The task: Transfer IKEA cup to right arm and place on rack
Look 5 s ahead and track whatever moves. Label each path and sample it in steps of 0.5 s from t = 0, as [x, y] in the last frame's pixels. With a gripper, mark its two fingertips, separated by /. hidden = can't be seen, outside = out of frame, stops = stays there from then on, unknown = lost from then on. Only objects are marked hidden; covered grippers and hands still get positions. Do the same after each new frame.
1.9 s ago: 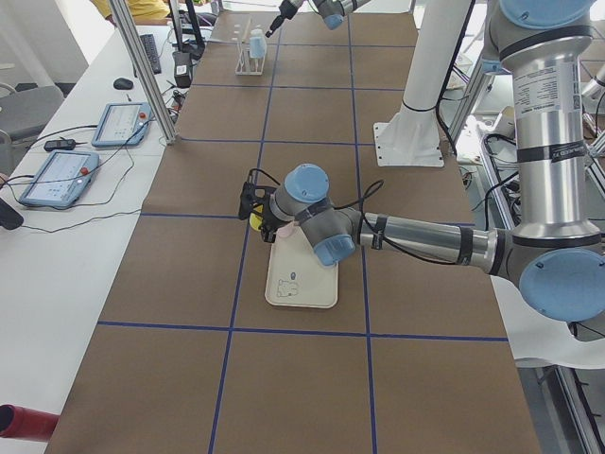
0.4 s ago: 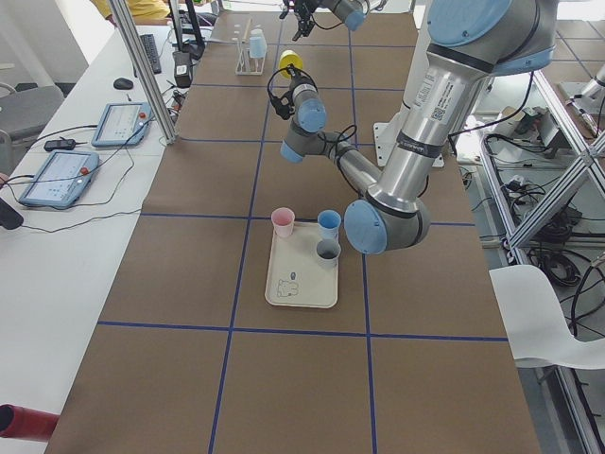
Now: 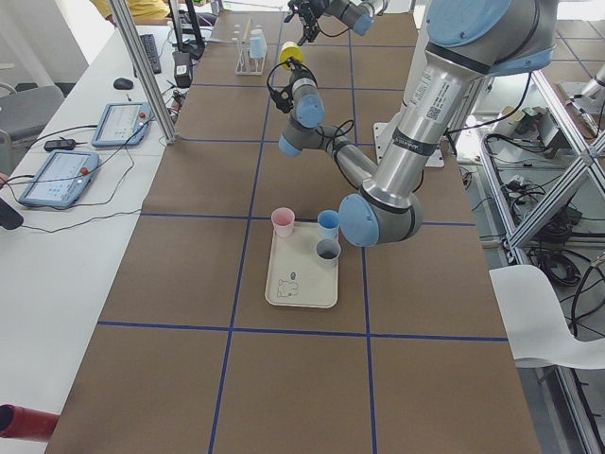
yellow cup: [291, 55] [293, 51] [294, 46] [296, 42] [297, 41] [299, 40] [300, 39] [301, 38] [296, 36] [275, 32] [260, 24]
robot's left gripper: [297, 62]/[296, 61] [298, 53]/[297, 52] [301, 52]/[300, 51] [302, 51]/[302, 50] [303, 50]/[303, 49] [305, 49]/[305, 49] [306, 48]/[305, 48] [309, 53]/[301, 42] [310, 63]/[295, 43] [304, 69]/[290, 49] [298, 75]/[285, 55]
robot's right gripper: [287, 25]/[299, 47] [291, 28]/[302, 50] [290, 27]/[302, 50] [290, 26]/[302, 49] [290, 26]/[302, 49] [290, 28]/[301, 50] [290, 32]/[299, 48] [290, 31]/[299, 47] [290, 25]/[298, 41] [271, 28]/[276, 37] [256, 17]/[261, 17]

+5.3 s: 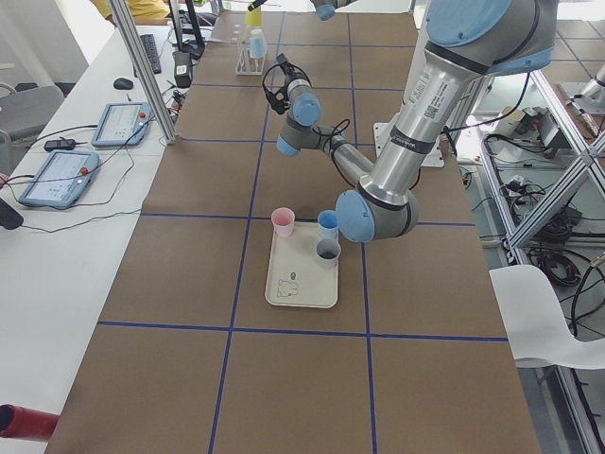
yellow cup: [253, 17] [254, 17] [254, 16] [257, 18] [259, 19] [259, 24] [257, 30] stops
robot's left gripper: [297, 79]/[283, 58] [296, 81]/[283, 60] [296, 81]/[283, 60] [296, 82]/[283, 61] [296, 82]/[283, 62] [296, 82]/[283, 61] [295, 81]/[282, 61] [282, 95]/[272, 71] [263, 156]/[265, 129] [269, 217]/[277, 191] [299, 247]/[308, 222]
robot's right gripper: [250, 12]/[255, 8] [249, 9]/[253, 3] [251, 13]/[255, 7] [254, 15]/[259, 10] [255, 17]/[260, 12] [254, 20]/[259, 15] [250, 24]/[256, 17] [249, 24]/[255, 17] [264, 27]/[268, 21] [275, 31]/[278, 27] [280, 32]/[283, 28]

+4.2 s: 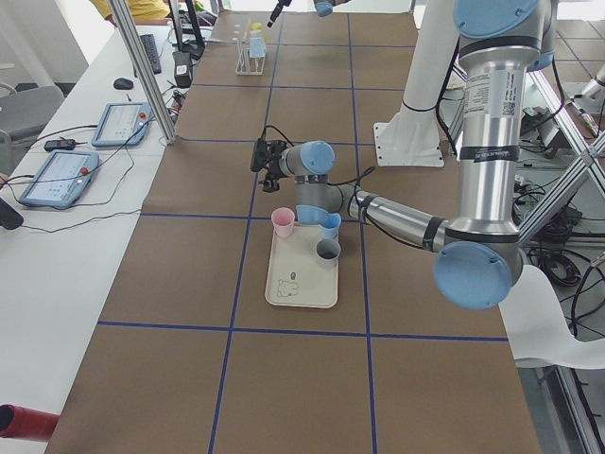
grey cup: [328, 253] [328, 253] [328, 253] [328, 253] [328, 253] [328, 253] [328, 253] [328, 253] [320, 240] [298, 209] hidden
robot's left gripper: [261, 177]/[266, 150] [278, 233]/[287, 208] [306, 248]/[314, 223] [311, 255]/[317, 230] [315, 270]/[320, 245] [318, 277]/[322, 251] [323, 278]/[327, 255] [324, 267]/[325, 262] [316, 255]/[316, 254] [297, 221]/[297, 220] [274, 168]/[274, 168]
robot's right gripper: [269, 28]/[273, 23] [276, 32]/[279, 28] [284, 31]/[286, 28] [289, 32]/[290, 30] [289, 32]/[291, 30] [290, 32]/[291, 30] [290, 32]/[291, 30] [290, 32]/[291, 31] [289, 33]/[291, 31] [286, 36]/[288, 35] [279, 50]/[283, 51]

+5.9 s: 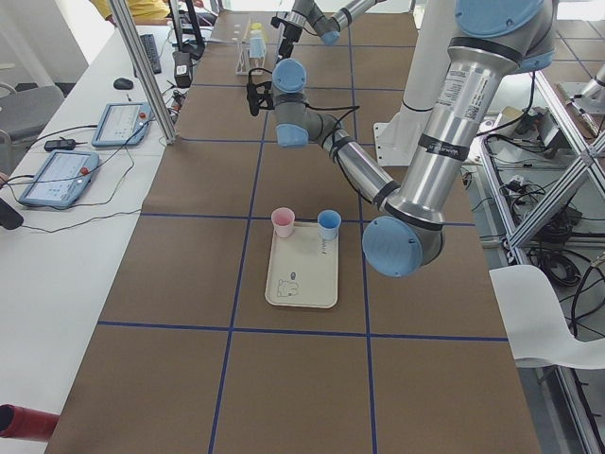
grey cup: hidden hidden hidden [265, 73] [270, 67] [277, 66] [284, 65] stops
robot's left gripper: [278, 113]/[278, 112] [277, 96]/[277, 95] [268, 87]/[268, 86] [267, 80]/[266, 79] [275, 76]/[275, 75] [284, 74]/[284, 74] [289, 69]/[289, 69] stops
robot's right gripper: [279, 67]/[283, 68] [277, 66]/[281, 69] [274, 60]/[280, 67] [276, 54]/[283, 66] [281, 47]/[289, 64] [283, 44]/[293, 62] [282, 47]/[293, 64] [282, 48]/[292, 65] stops

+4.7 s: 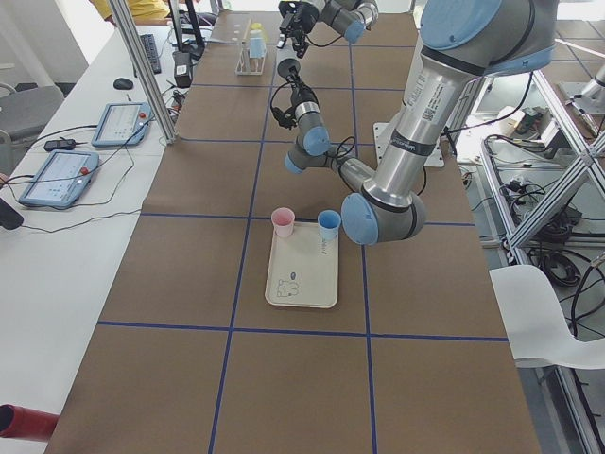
grey cup: [288, 64] [289, 64] [290, 63] [289, 61] [269, 57] [253, 51] [240, 42] [228, 33] [225, 30] [229, 32] [233, 33]
robot's left gripper: [293, 69]/[293, 68] [293, 69]/[293, 68] [296, 75]/[289, 66] [297, 80]/[287, 68] [297, 88]/[287, 76] [297, 93]/[286, 81] [297, 97]/[286, 85] stops
robot's right gripper: [280, 49]/[290, 65] [281, 52]/[288, 64] [281, 52]/[288, 64] [283, 49]/[291, 60] [272, 48]/[280, 57] [241, 40]/[247, 43] [221, 29]/[225, 24] [220, 27]/[224, 19] [227, 29]/[230, 21] [230, 31]/[234, 23] [232, 36]/[235, 28]

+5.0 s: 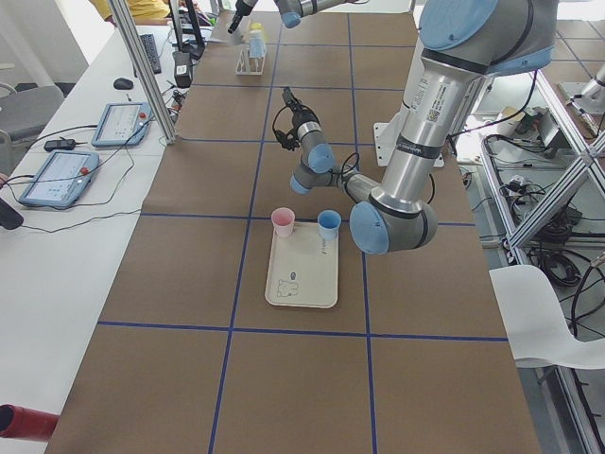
grey cup: [233, 33] [235, 40] [236, 47] [241, 44] [246, 42] stops
pale blue cup: [257, 47] [257, 47] [257, 47] [261, 45] [266, 42] stops
robot's left gripper: [298, 101]/[287, 89] [297, 104]/[287, 91] [288, 136]/[285, 120] [253, 186]/[258, 166] [228, 242]/[237, 223] [255, 242]/[260, 222] [305, 241]/[308, 219] [334, 238]/[337, 215] [337, 239]/[340, 215] [334, 240]/[337, 217] [332, 242]/[335, 220]
robot's right gripper: [232, 37]/[236, 28] [233, 42]/[237, 31] [235, 47]/[239, 37] [245, 40]/[246, 32] [254, 35]/[254, 28] [260, 29]/[259, 23] [269, 26]/[267, 20] [273, 25]/[272, 19] stops

